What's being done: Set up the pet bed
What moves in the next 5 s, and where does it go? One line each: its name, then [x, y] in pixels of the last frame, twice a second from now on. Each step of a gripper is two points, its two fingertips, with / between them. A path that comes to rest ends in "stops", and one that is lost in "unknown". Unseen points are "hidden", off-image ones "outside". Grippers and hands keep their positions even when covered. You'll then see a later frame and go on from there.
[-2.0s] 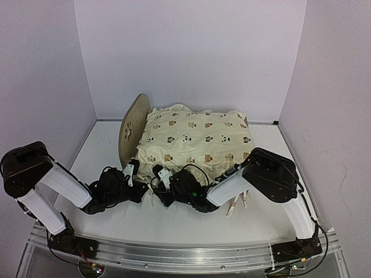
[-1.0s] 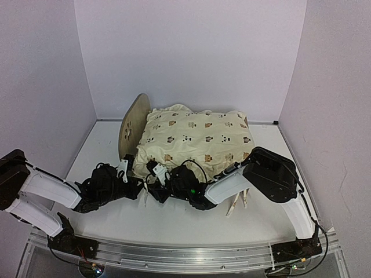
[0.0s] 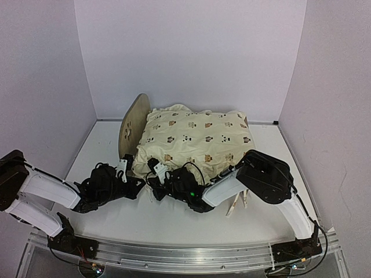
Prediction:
robot's left gripper: [145, 181]/[145, 181] [142, 182]/[144, 183] [131, 182]/[139, 182] [139, 195]/[148, 196] [144, 195]/[153, 196] [147, 191]/[154, 191] [149, 191]/[149, 191] [137, 191]/[137, 191] [132, 192]/[132, 192] [130, 194]/[130, 194] [129, 194]/[129, 194]
robot's right gripper: [146, 179]/[147, 178] [146, 175]/[146, 175] [148, 175]/[148, 175] [151, 175]/[151, 175] [148, 175]/[148, 175] [146, 176]/[146, 176] [146, 176]/[146, 176] [141, 173]/[141, 173] [130, 160]/[130, 160] [124, 139]/[124, 139] [133, 158]/[138, 155]

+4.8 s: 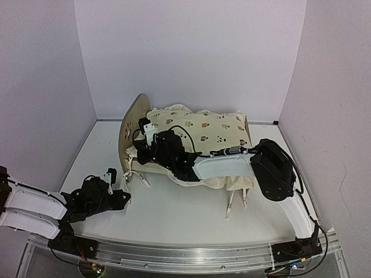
robot's left gripper: [129, 195]/[129, 195] [128, 194]/[128, 194] [127, 193]/[127, 193] [127, 193]/[127, 193] [127, 193]/[127, 193] [125, 180]/[125, 180] [124, 165]/[124, 165] [122, 171]/[122, 171] [126, 184]/[126, 184] [126, 193]/[126, 193] [129, 195]/[129, 195]
robot's right gripper: [135, 144]/[135, 144] [129, 169]/[136, 164] [140, 189]/[146, 183] [142, 184]/[148, 178] [146, 180]/[146, 180] [159, 178]/[159, 178] [170, 183]/[170, 183] [169, 179]/[169, 179] [159, 171]/[159, 171] [146, 145]/[146, 145] [139, 130]/[139, 130]

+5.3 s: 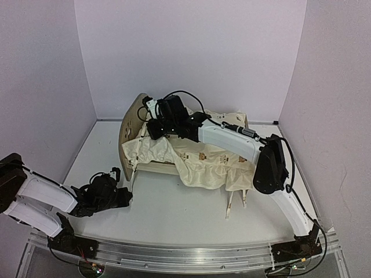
cream bear-print cushion with ties: [193, 146] [194, 146] [194, 146] [194, 146] [194, 146] [194, 146] [188, 149] [175, 156] [170, 160] [168, 158] [162, 157]
wooden pet bed frame: [184, 144] [184, 144] [184, 144] [184, 144] [184, 144] [184, 144] [177, 148] [163, 156] [157, 160] [158, 158] [154, 155]
robot's left gripper: [131, 195]/[131, 195] [133, 194]/[133, 194] [121, 191]/[131, 188] [112, 165]/[130, 161] [131, 156]/[150, 157] [104, 128]/[122, 126] [125, 131]/[127, 131] [99, 143]/[105, 143] [78, 137]/[93, 134] [93, 125]/[101, 124] [85, 117]/[102, 114]
robot's right gripper: [150, 125]/[150, 125] [158, 130]/[158, 130] [158, 134]/[169, 130] [217, 141]/[240, 137] [251, 136]/[271, 140] [244, 145]/[256, 149] [247, 147]/[250, 148] [232, 155]/[235, 155] [220, 157]/[223, 158] [224, 159]/[227, 160] [218, 156]/[222, 158]

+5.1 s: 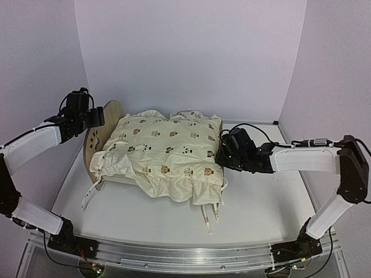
cream bear-print cushion with ties: [162, 156] [162, 157] [161, 157] [161, 157] [161, 157] [161, 157] [160, 155] [158, 148] stops
robot's left gripper: [81, 117]/[100, 114] [64, 98]/[85, 89] [119, 94]/[134, 93] [184, 150]/[195, 161] [202, 182]/[210, 197] [201, 171]/[211, 188] [203, 173]/[203, 173] [189, 141]/[189, 141] [187, 142]/[187, 142] stops
robot's right gripper: [217, 157]/[222, 158] [213, 148]/[233, 149] [231, 166]/[252, 165] [232, 189]/[247, 188] [234, 192]/[249, 191] [234, 195]/[249, 194] [231, 195]/[244, 194] [214, 197]/[225, 196] [196, 200]/[206, 196] [195, 193]/[204, 188] [191, 180]/[199, 176]

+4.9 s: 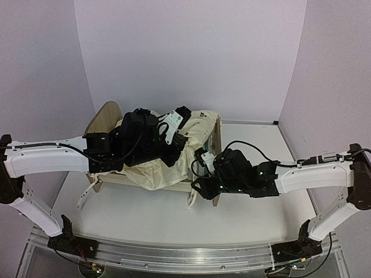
robot's left gripper: [186, 140]/[186, 140] [186, 140]/[186, 140] [186, 139]/[186, 139] [185, 140]/[185, 140] [187, 142]/[187, 142] [187, 148]/[187, 148] [189, 152]/[189, 152] [191, 155]/[191, 155] [192, 158]/[192, 158] stops
robot's right gripper: [192, 185]/[200, 180] [194, 177]/[197, 175] [198, 178]/[198, 178] [206, 163]/[206, 163] [211, 145]/[211, 145] [215, 146]/[215, 146] [214, 137]/[214, 137] [216, 152]/[216, 152] [217, 158]/[217, 158] [214, 163]/[215, 162] [207, 169]/[221, 164]

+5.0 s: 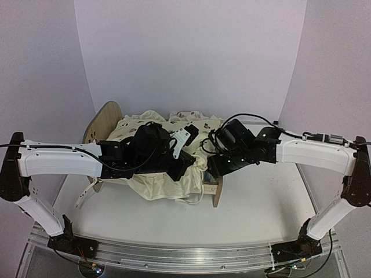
robot's left gripper: [193, 161]/[193, 161] [203, 164]/[203, 164] [203, 162]/[204, 163] [191, 151]/[192, 152] [187, 150]/[188, 151] [187, 149]/[187, 149] [183, 145]/[184, 146] [185, 143]/[185, 143] [184, 148]/[185, 148] [186, 150]/[187, 150] [187, 151]/[187, 151]
robot's right gripper: [208, 170]/[223, 165] [228, 178]/[247, 172] [223, 191]/[241, 185] [218, 179]/[229, 174] [203, 172]/[218, 160] [201, 177]/[209, 167] [202, 168]/[202, 168] [211, 147]/[211, 147] [207, 158]/[207, 158] [217, 158]/[217, 158] [210, 168]/[211, 168]

